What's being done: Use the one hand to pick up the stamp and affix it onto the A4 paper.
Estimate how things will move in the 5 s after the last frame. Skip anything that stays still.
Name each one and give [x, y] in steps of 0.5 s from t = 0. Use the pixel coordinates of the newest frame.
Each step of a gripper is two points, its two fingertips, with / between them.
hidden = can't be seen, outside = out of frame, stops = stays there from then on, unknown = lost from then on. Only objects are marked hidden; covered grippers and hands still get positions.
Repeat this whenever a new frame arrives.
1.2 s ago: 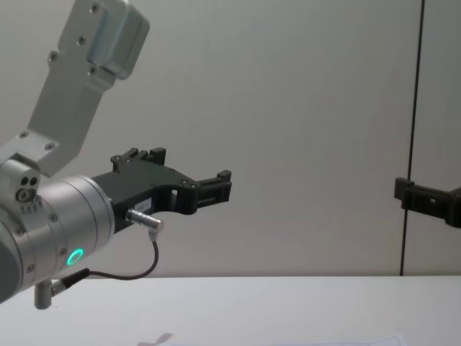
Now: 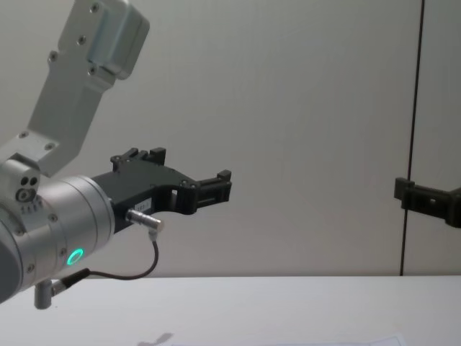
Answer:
wooden stamp: hidden hidden hidden hidden hidden hidden hidden hidden hidden [460, 302] [432, 319]
right gripper: [398, 187]/[460, 172] [404, 197]/[460, 182] [420, 226]/[460, 213] outside outside outside outside outside outside outside outside

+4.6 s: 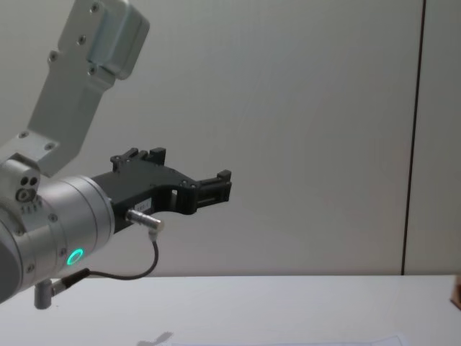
wooden stamp: [458, 293] [426, 325] [417, 345] hidden hidden hidden hidden hidden hidden hidden hidden
white A4 paper: [324, 345] [324, 345] [324, 345] [324, 345] [366, 345] [357, 343] [346, 343] [343, 343] [341, 343] stops

